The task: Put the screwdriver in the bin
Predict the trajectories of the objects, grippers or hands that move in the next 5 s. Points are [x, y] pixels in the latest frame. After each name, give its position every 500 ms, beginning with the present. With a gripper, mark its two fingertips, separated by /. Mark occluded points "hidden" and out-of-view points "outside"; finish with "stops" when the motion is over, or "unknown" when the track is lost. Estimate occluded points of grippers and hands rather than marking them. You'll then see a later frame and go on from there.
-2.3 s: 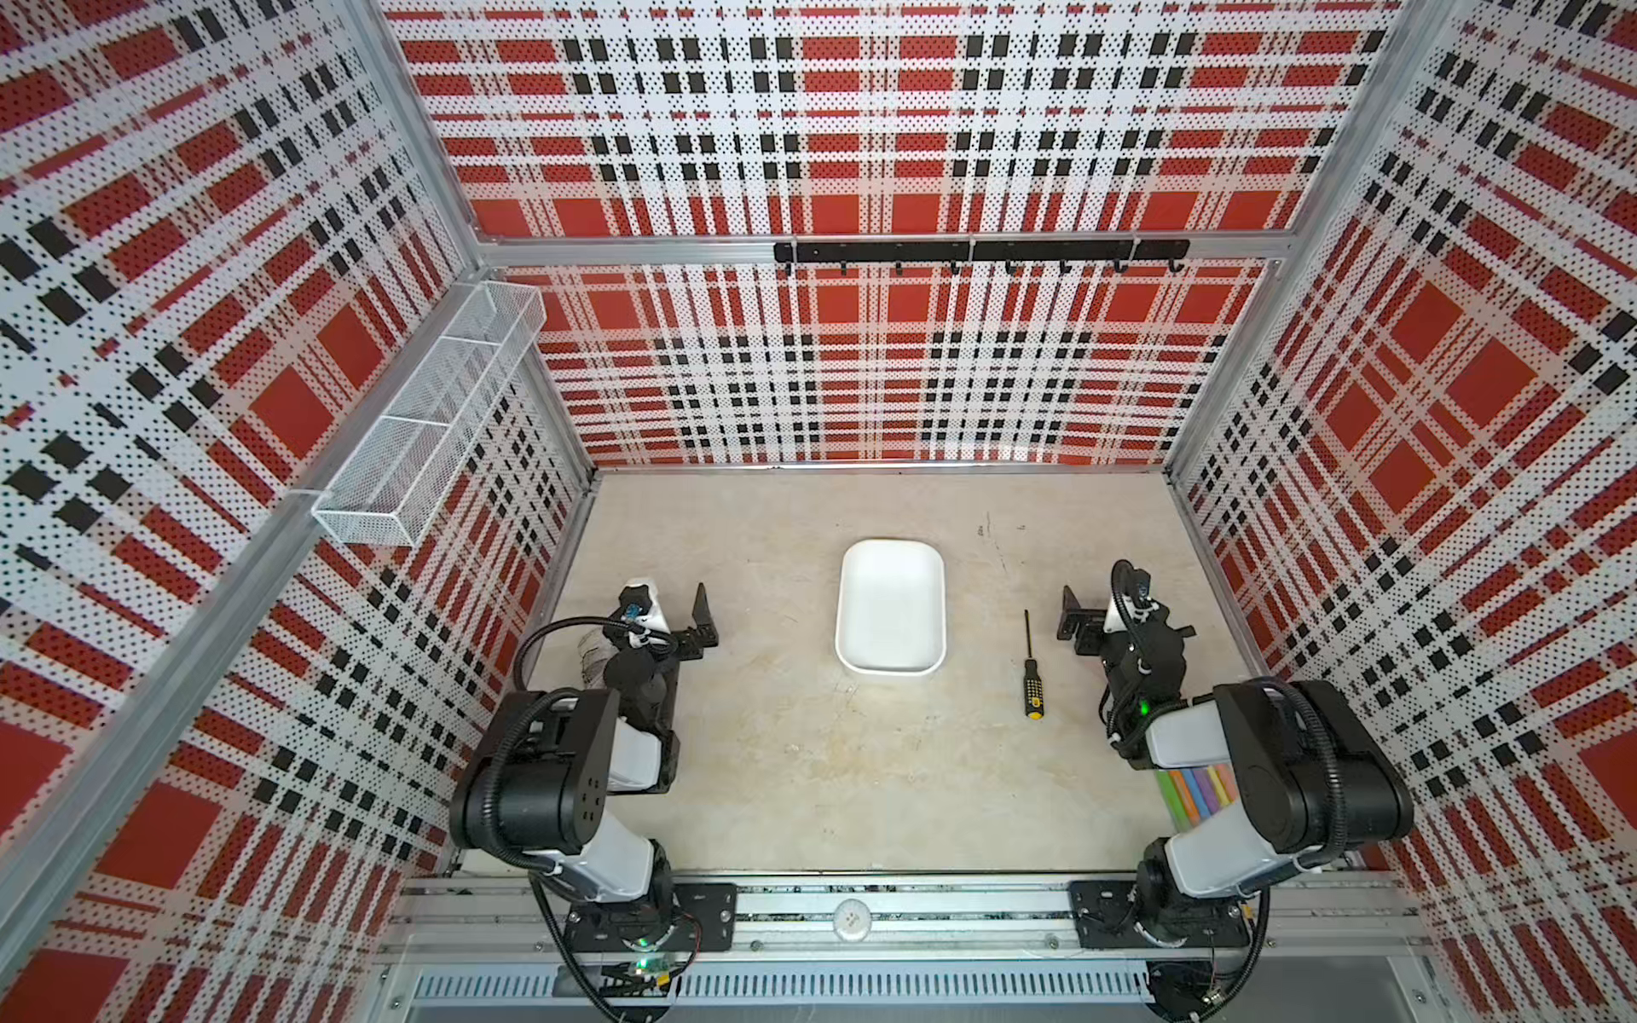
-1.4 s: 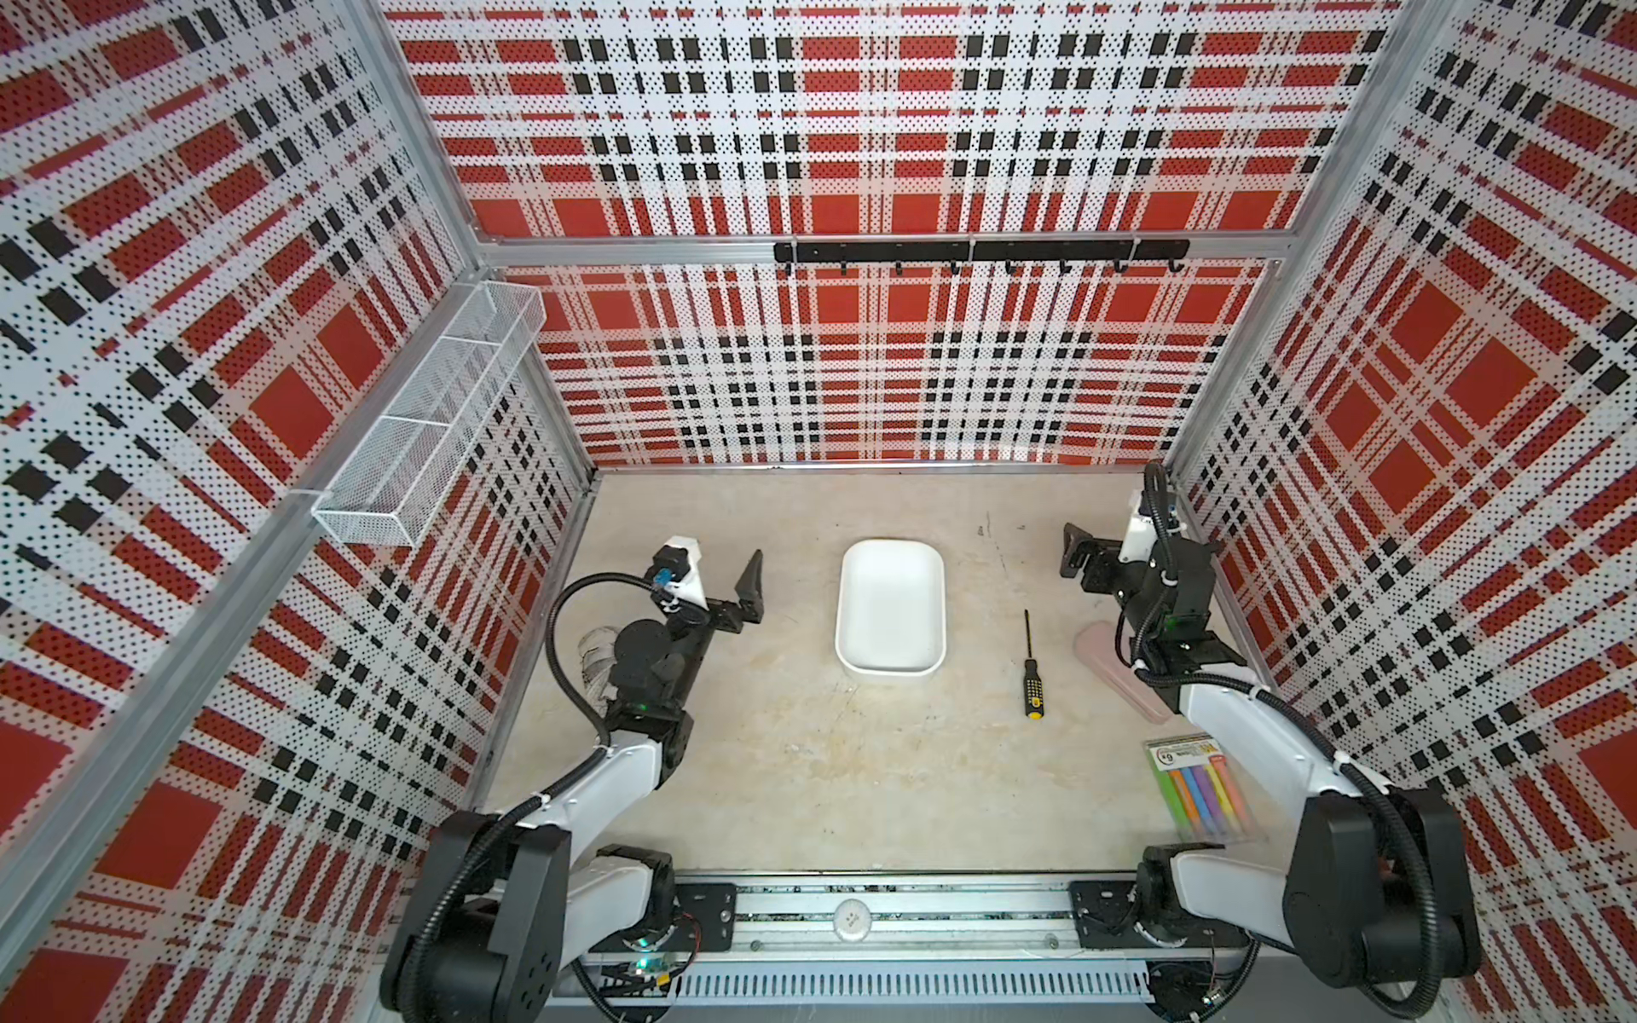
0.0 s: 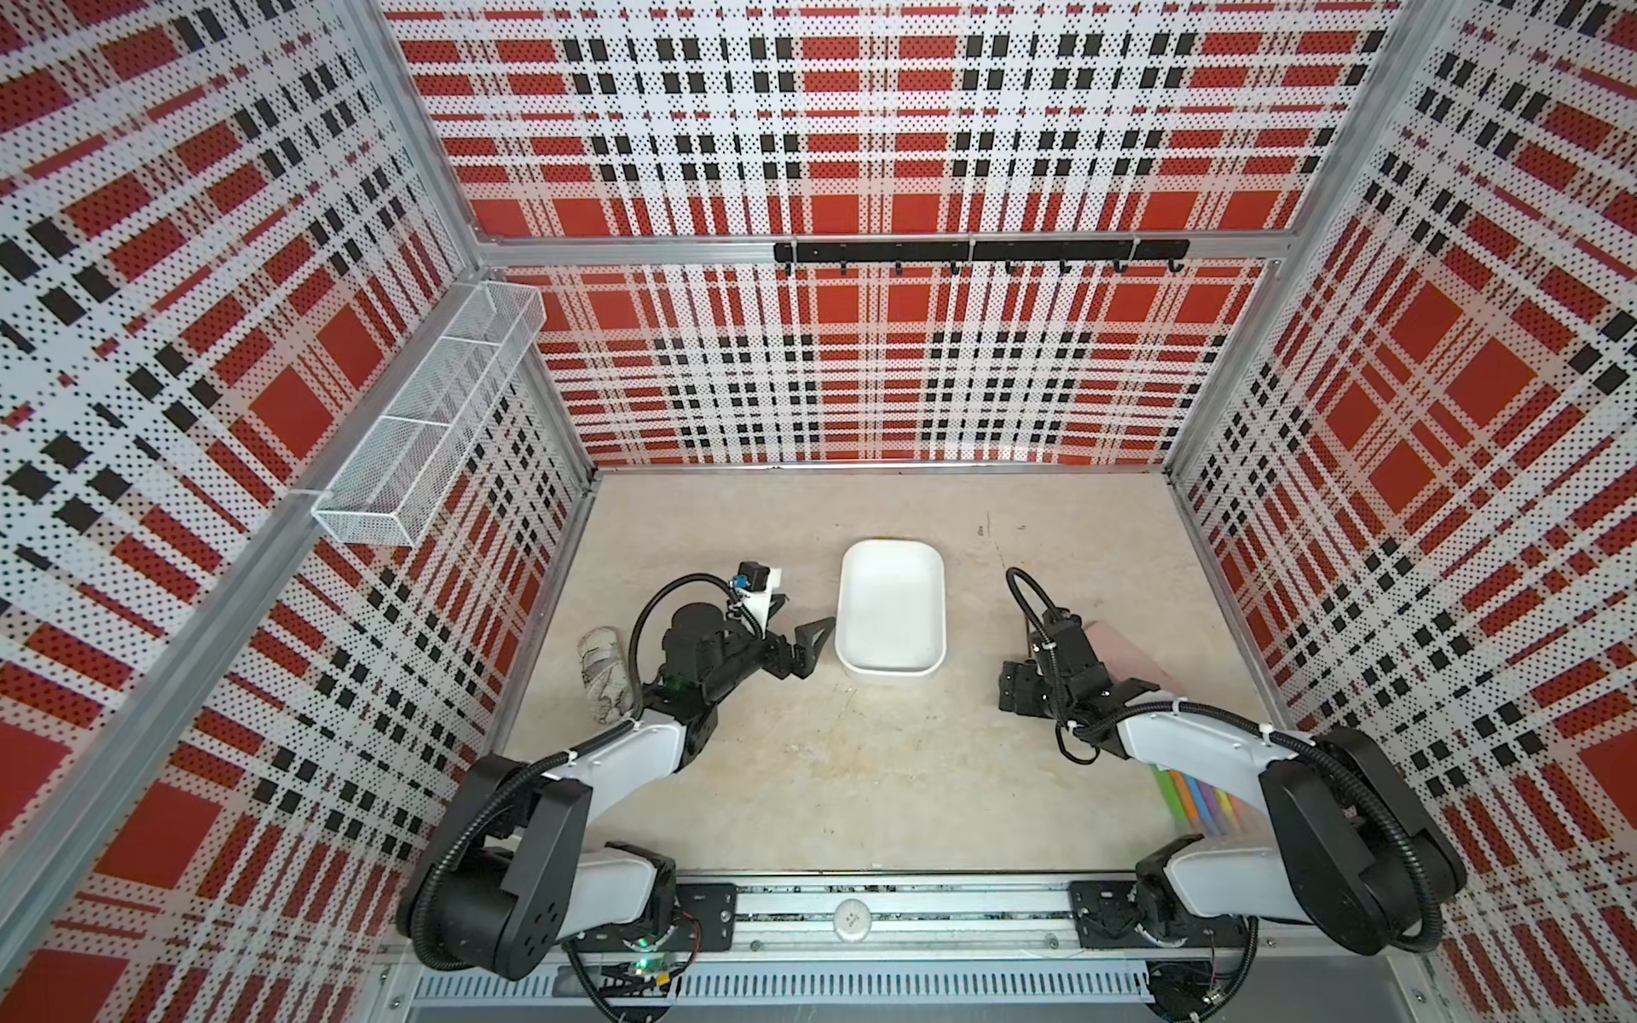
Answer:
black and yellow screwdriver: hidden hidden [1031, 673] [1024, 656] [1007, 613] [990, 570] hidden hidden hidden hidden [890, 621]
right gripper: [1005, 693]/[1051, 693] [1006, 695]/[1047, 695] [1013, 693]/[1043, 693] [1014, 677]/[1034, 677] [997, 636]/[1017, 636] [980, 596]/[1000, 596] [900, 598]/[920, 598] [879, 611]/[899, 611] [870, 624]/[890, 624] [867, 633]/[888, 633] [873, 640]/[893, 640]

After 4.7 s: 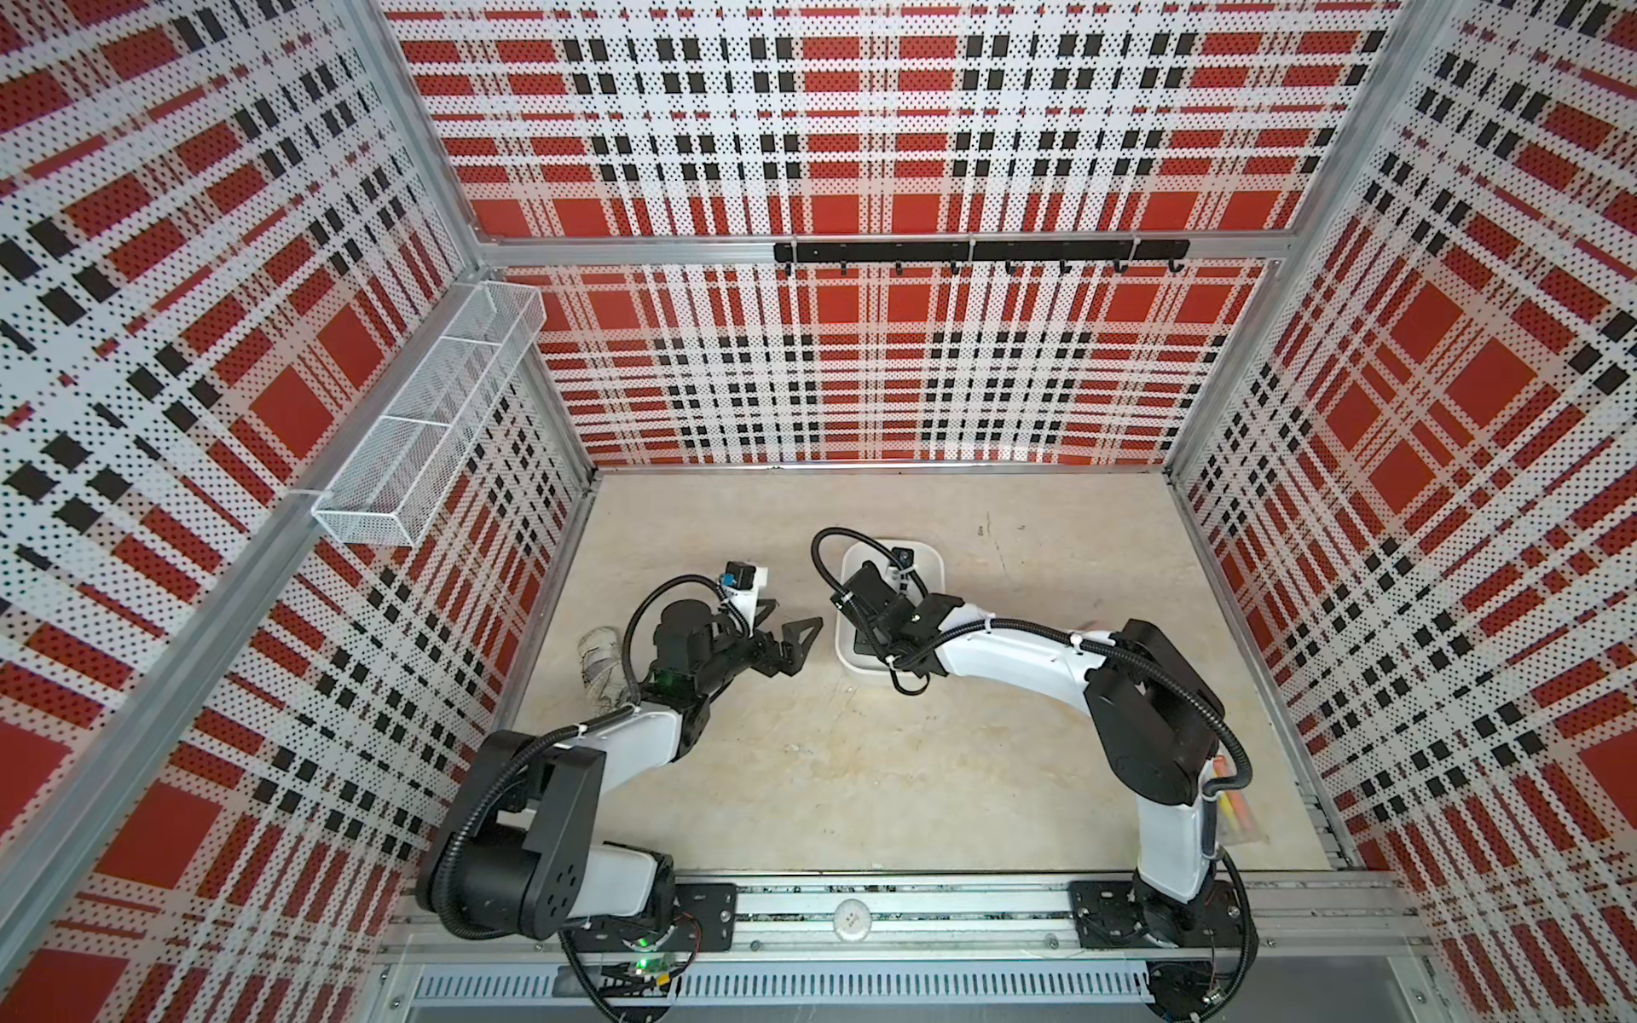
left gripper: [824, 619]/[778, 601] [824, 619]/[778, 601] [824, 619]/[778, 603] [824, 619]/[778, 604] [824, 619]/[778, 604] [824, 619]/[778, 604] [824, 619]/[778, 604] [824, 619]/[778, 604] [824, 619]/[778, 604] [822, 617]/[775, 602] [792, 595]/[741, 587]
right gripper: [867, 637]/[888, 637] [877, 642]/[898, 642] [880, 646]/[900, 646] [882, 649]/[903, 649] [883, 650]/[903, 650] [882, 650]/[903, 650] [877, 650]/[908, 650] [869, 649]/[913, 649] [868, 638]/[914, 638] [883, 612]/[930, 612] [1007, 587]/[1058, 587]

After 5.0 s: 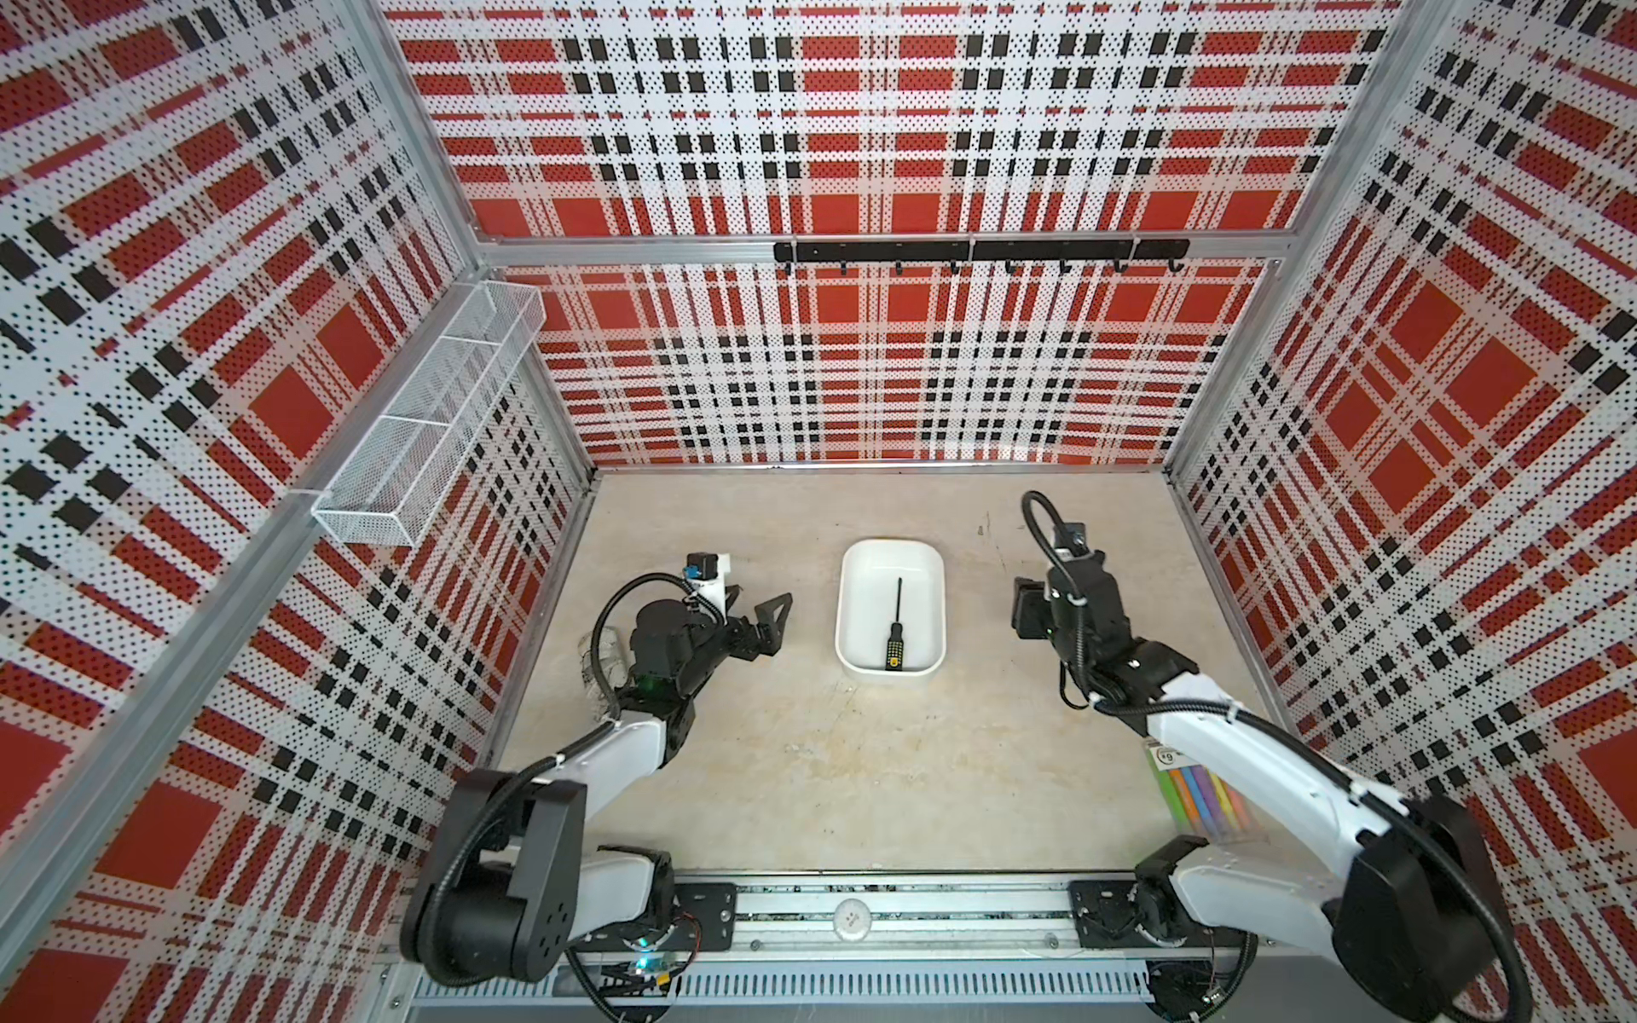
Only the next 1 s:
left gripper: [790, 593]/[739, 586] [721, 588]/[662, 591] [701, 606]/[642, 609]
right gripper: [1015, 586]/[1067, 586] [1079, 596]/[1138, 598] [1077, 609]/[1136, 609]

